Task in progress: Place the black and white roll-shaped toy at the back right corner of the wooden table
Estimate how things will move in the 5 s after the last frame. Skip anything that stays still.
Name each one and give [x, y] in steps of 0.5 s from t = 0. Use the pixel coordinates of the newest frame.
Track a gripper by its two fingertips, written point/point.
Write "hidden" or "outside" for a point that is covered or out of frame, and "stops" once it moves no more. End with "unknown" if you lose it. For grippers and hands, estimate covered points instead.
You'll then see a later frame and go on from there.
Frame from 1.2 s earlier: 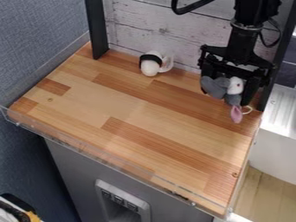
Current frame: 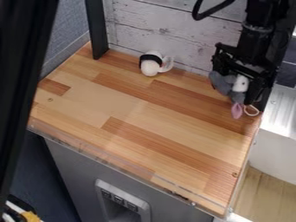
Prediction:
grey plush rabbit: [230, 89] [228, 100] [226, 106] [223, 107] [224, 95] [230, 66] [234, 60] [241, 55] [245, 50] [247, 47] [246, 46]
black gripper: [215, 87]/[247, 104] [215, 99]/[244, 113] [213, 106]/[240, 119] [210, 108]/[237, 121] [210, 97]/[239, 107] [213, 68]/[247, 78] [218, 62]/[251, 74] [223, 57]/[258, 70] [226, 52]/[263, 64] [227, 50]/[265, 61] [227, 49]/[264, 60]

